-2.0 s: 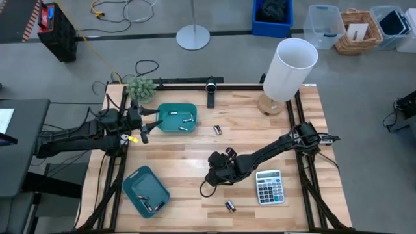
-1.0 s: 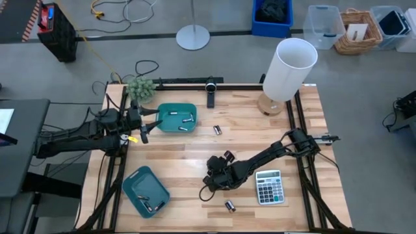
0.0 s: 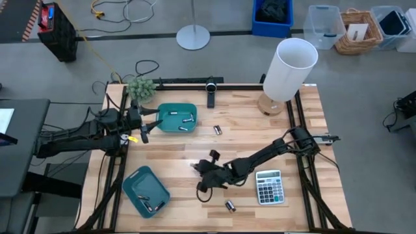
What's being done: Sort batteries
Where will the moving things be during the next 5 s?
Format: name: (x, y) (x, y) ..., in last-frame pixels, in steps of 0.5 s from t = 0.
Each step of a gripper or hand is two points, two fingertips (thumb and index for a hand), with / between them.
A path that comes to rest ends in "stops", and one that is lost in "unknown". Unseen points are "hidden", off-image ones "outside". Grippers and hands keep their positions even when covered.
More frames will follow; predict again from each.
black and copper battery: (194, 165) (179, 167) (160, 183) (146, 195) (153, 197) (159, 197) stops
robot's left gripper: (160, 111)/(163, 120) (161, 112)/(163, 120) (161, 115)/(163, 123) (162, 116)/(164, 124) (162, 116)/(164, 124) (162, 115)/(164, 123) (163, 116)/(165, 124) (177, 122)/(179, 131) (190, 124)/(190, 133) (195, 129)/(195, 139) (196, 132)/(195, 141)
robot's right gripper: (195, 167)/(195, 166) (180, 170)/(181, 168) (162, 185)/(162, 184) (150, 196)/(149, 193) (150, 198)/(149, 187) (151, 182)/(151, 173) (175, 168)/(177, 161) (211, 151)/(215, 144) (226, 150)/(230, 145) (222, 169)/(224, 163) (232, 174)/(235, 168)

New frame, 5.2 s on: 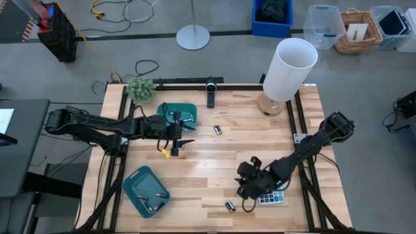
robot's left gripper: (196, 130)/(195, 140) (196, 129)/(196, 139) (195, 130)/(194, 140) (194, 129)/(193, 139) (186, 123)/(186, 133) (177, 120)/(178, 130) stops
robot's right gripper: (234, 180)/(237, 173) (237, 186)/(240, 180) (234, 197)/(237, 190) (227, 177)/(230, 170) (215, 153)/(218, 147) (212, 138)/(215, 132) (213, 134)/(217, 128) (217, 135)/(221, 129) (218, 130)/(223, 125) stops

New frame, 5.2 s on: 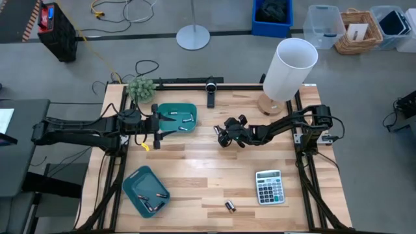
black and copper battery: (219, 129) (219, 129) (219, 129) (219, 129) (219, 129) (219, 129) (220, 129) (220, 129) (219, 128) (216, 126) (196, 136)
passer-by's left hand: outside outside outside outside (374, 38)/(376, 42) (344, 34)/(346, 38) (308, 36)/(310, 40) (264, 44)/(267, 51) (193, 41)/(198, 50) (126, 24)/(129, 29) (98, 12)/(100, 16)
robot's right gripper: (219, 128)/(224, 123) (219, 130)/(224, 125) (219, 128)/(224, 123) (216, 129)/(222, 124) (218, 128)/(223, 123) (219, 130)/(224, 125) (219, 131)/(224, 126) (221, 132)/(225, 129) (222, 131)/(223, 130) (217, 128)/(218, 127) (198, 136)/(198, 135)

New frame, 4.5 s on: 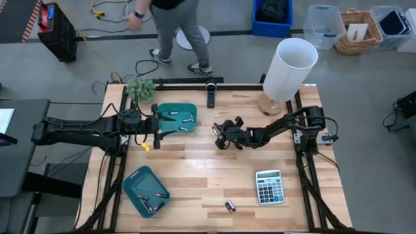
black and copper battery: (217, 126) (197, 135) (178, 158) (155, 179) (150, 195) (152, 201) stops
passer-by's left hand: (129, 25)/(131, 30) (98, 12)/(101, 16) (95, 7)/(96, 11) outside outside outside outside outside outside outside outside
robot's left gripper: (176, 121)/(177, 130) (176, 120)/(177, 130) (175, 118)/(176, 128) (164, 116)/(165, 126) (164, 117)/(165, 127) (168, 118)/(169, 127) (175, 120)/(176, 130) (198, 123)/(197, 133) (214, 127)/(211, 134) (217, 130)/(214, 137) (214, 127)/(211, 134)
robot's right gripper: (218, 128)/(218, 127) (199, 135)/(199, 134) (179, 160)/(179, 158) (157, 180)/(157, 178) (154, 193)/(152, 187) (157, 178)/(156, 167) (175, 158)/(176, 148) (214, 136)/(218, 127) (232, 136)/(237, 127) stops

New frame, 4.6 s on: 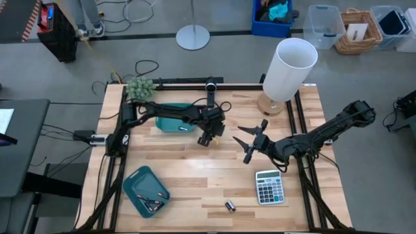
silver battery: hidden hidden hidden (215, 132) (215, 132) (215, 132) (215, 130) (215, 127) (198, 120) (180, 113) (177, 114)
passer-by's left hand: outside outside outside (109, 9)/(107, 15) (115, 3)/(111, 8) (111, 3)/(107, 7) outside outside outside outside outside
robot's left gripper: (217, 129)/(214, 137) (214, 128)/(212, 135) (215, 131)/(212, 137) (214, 133)/(212, 137) (216, 134)/(213, 140) (214, 137)/(214, 138) (214, 136)/(214, 137) (216, 128)/(216, 130) (193, 119)/(193, 121) (177, 112)/(179, 117) (180, 112)/(182, 120)
robot's right gripper: (233, 137)/(238, 127) (233, 136)/(238, 127) (233, 135)/(238, 126) (233, 135)/(238, 126) (233, 135)/(238, 126) (233, 135)/(238, 126) (233, 135)/(238, 126) (233, 135)/(238, 126) (233, 135)/(238, 126) (233, 135)/(238, 126) (228, 150)/(231, 141)

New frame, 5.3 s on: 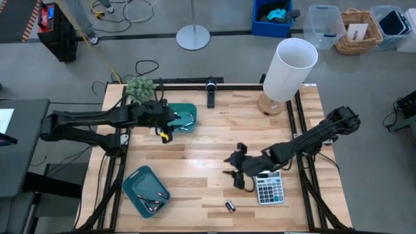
robot's left gripper: (182, 118)/(183, 125) (183, 128)/(183, 135) (182, 132)/(183, 139) stops
robot's right gripper: (223, 172)/(224, 161) (228, 200)/(231, 190) (229, 208)/(233, 198) (229, 207)/(233, 197) (230, 206)/(235, 196) (231, 206)/(235, 196) (230, 208)/(234, 198) (230, 207)/(234, 198) (232, 201)/(235, 196) (232, 190)/(233, 189) (227, 176)/(227, 175)

